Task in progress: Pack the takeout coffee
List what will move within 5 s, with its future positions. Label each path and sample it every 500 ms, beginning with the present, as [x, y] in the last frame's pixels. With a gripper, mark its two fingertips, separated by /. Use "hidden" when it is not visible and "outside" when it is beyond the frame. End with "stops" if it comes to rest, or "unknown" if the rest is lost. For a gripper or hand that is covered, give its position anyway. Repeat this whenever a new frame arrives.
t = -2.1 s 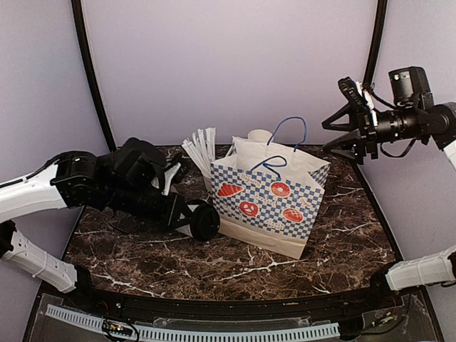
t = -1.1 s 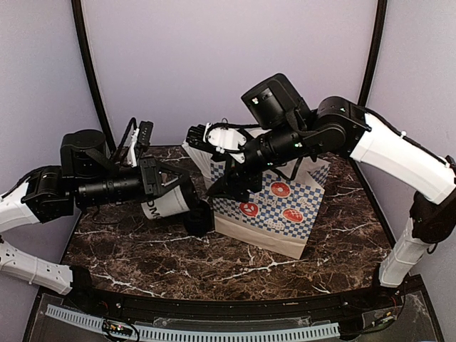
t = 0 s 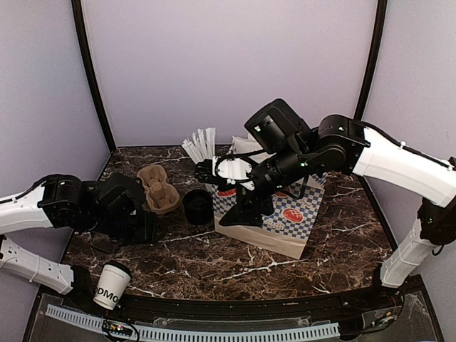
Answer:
white coffee cup with black lid: [112, 285] [112, 285] [113, 285] [126, 284] [136, 283] [145, 283] [191, 251] [229, 231] [232, 228] [231, 225] [230, 224]
robot's left gripper: [144, 238]/[165, 234] [107, 284]/[134, 289] [97, 281]/[129, 280] [107, 278]/[138, 285] [116, 275]/[144, 279] [132, 280]/[159, 284] [192, 235]/[215, 248] [229, 215]/[245, 241] [236, 217]/[249, 244] [233, 214]/[249, 239] [233, 212]/[250, 236]
robot's right gripper: [221, 224]/[220, 190] [222, 227]/[220, 194] [224, 236]/[222, 204] [224, 238]/[221, 205] [224, 237]/[221, 205] [226, 233]/[224, 200] [258, 184]/[257, 156] [256, 218]/[246, 184] [248, 229]/[238, 191] [249, 233]/[237, 194] [246, 228]/[237, 195]

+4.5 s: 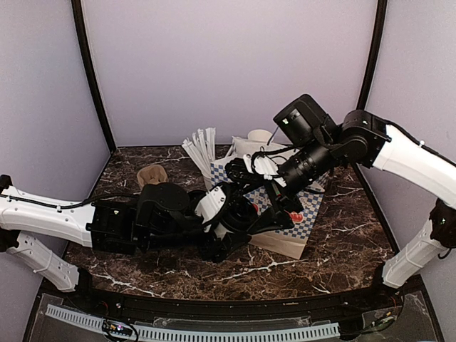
white coffee cup with black lid: [231, 225] [230, 224] [230, 221] [241, 188] [273, 122] [307, 114] [332, 108] [332, 108] [328, 79] [312, 124] [308, 153]
blue checkered paper bag: [268, 197] [268, 197] [268, 197] [268, 197] [268, 197] [268, 197] [268, 197] [271, 197] [288, 186] [287, 183] [292, 187]
robot's left gripper: [233, 213]/[249, 238] [233, 212]/[250, 236] [232, 210]/[250, 236] [210, 197]/[233, 228] [214, 104]/[246, 121] [242, 123]/[266, 139] [257, 135]/[270, 154] [263, 146]/[264, 148] [270, 142]/[271, 143] [264, 139]/[265, 140] [268, 146]/[269, 146]
robot's right gripper: [249, 233]/[237, 195] [245, 227]/[237, 195] [244, 224]/[237, 196] [253, 186]/[252, 160] [301, 110]/[308, 88] [336, 110]/[350, 93] [339, 111]/[354, 95] [338, 115]/[352, 100] [342, 81]/[355, 65] [344, 129]/[340, 102] [336, 158]/[331, 132]

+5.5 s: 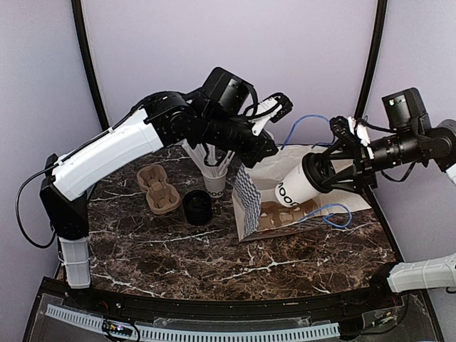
white coffee cup with black lid: [304, 180] [300, 209] [305, 224] [313, 235] [317, 241] [320, 245] [319, 242] [321, 229] [317, 223] [317, 223] [325, 232]
blue checkered paper bag: [296, 192] [292, 201] [295, 207] [302, 216] [306, 223] [307, 235] [308, 240] [311, 237] [306, 233] [306, 235] [310, 245]
brown cardboard cup carrier: [286, 214] [284, 220] [285, 227] [287, 235] [289, 242] [294, 247] [295, 249] [298, 253] [296, 248] [296, 244] [300, 240]
robot's left gripper: [275, 151]/[276, 152] [276, 160]/[277, 160] [274, 171]/[274, 172] [278, 167]/[293, 186] [258, 137]/[279, 163] [234, 149]/[253, 165] [251, 184]/[264, 200] [262, 190]/[270, 206] [258, 165]/[269, 182] [272, 155]/[279, 175] [283, 193]/[287, 216]
robot's right gripper: [324, 183]/[323, 158] [317, 217]/[314, 191] [312, 223]/[305, 196] [322, 237]/[316, 211] [330, 252]/[323, 226] [332, 265]/[321, 242] [327, 254]/[319, 229] [332, 244]/[328, 218] [326, 238]/[322, 213] [325, 236]/[322, 212] [334, 246]/[330, 224]

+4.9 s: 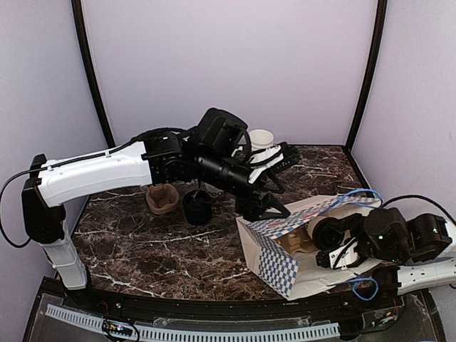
white coffee cup with black lid: [325, 231] [323, 237] [319, 237] [310, 220] [302, 207] [296, 197] [296, 195] hidden hidden hidden hidden
blue checkered paper bag: [310, 245] [310, 248] [306, 246] [302, 234] [296, 210] [291, 186] [291, 185] [291, 186] [291, 189] [291, 193] [291, 194]
brown cardboard cup carrier: [300, 240] hidden hidden [294, 222] [288, 212] [283, 202] hidden hidden hidden hidden hidden
robot's left gripper: [284, 192]/[288, 216] [281, 190]/[284, 213] [274, 189]/[278, 208] [264, 193]/[269, 210] [248, 182]/[253, 194] [248, 178]/[252, 202] [297, 196]/[299, 219] [290, 208]/[290, 212] [290, 206]/[290, 206] [283, 192]/[283, 193] [280, 191]/[280, 192]
robot's right gripper: [333, 245]/[330, 222] [331, 250]/[327, 227] [325, 249]/[321, 226] [316, 233]/[314, 209] [304, 211]/[304, 189] [298, 201]/[299, 181] [296, 201]/[297, 181] [296, 201]/[297, 181] [297, 202]/[299, 182] [299, 209]/[300, 190] [295, 214]/[295, 194]

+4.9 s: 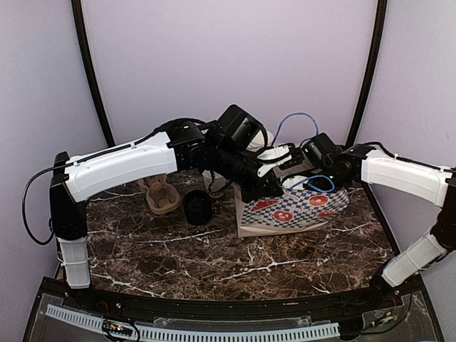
blue checkered paper bag: [291, 194] [290, 192] [289, 187] [293, 191] [301, 203] [311, 203] [293, 204] [289, 204] [289, 204] [289, 205] [294, 212]
robot's left gripper: [280, 192]/[281, 192] [279, 191]/[279, 192] [278, 189]/[278, 190] [277, 187]/[277, 188] [282, 185]/[282, 186] [288, 188]/[289, 189] [289, 183]/[291, 188] [286, 174]/[294, 192] [261, 118]/[278, 130] [269, 158]/[271, 160] [282, 167]/[283, 168]
robot's right gripper: [296, 214]/[296, 194] [294, 214]/[294, 195] [293, 212]/[292, 193] [294, 218]/[295, 191] [291, 209]/[289, 180] [289, 183]/[287, 151] [294, 140]/[297, 107] [313, 140]/[320, 111] [328, 138]/[338, 110] [334, 142]/[345, 115] [346, 139]/[360, 115]

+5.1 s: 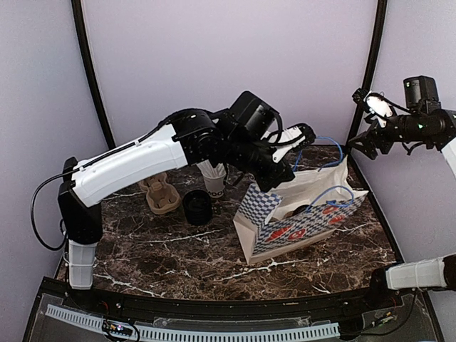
white coffee cup with black lid: [299, 219] [311, 239] [311, 258] [312, 256] hidden hidden hidden hidden hidden hidden hidden
blue checkered paper bag: [296, 213] [306, 236] [310, 256] [307, 238] [299, 203] [295, 196] [291, 190] stops
robot's left gripper: [291, 177]/[292, 178] [294, 216]/[294, 217] [301, 255]/[301, 256] [293, 214]/[293, 215] [280, 169]/[287, 178] [259, 137]/[274, 152] [218, 129]/[229, 134] [205, 150]/[215, 152] [209, 154]/[214, 155] [211, 154]/[211, 155] [187, 93]/[187, 93]
robot's right gripper: [350, 143]/[366, 120] [361, 153]/[380, 137] [358, 161]/[377, 145] [356, 159]/[374, 143] [354, 161]/[371, 145] [349, 160]/[365, 147] [352, 154]/[370, 144] [352, 159]/[370, 149] stops

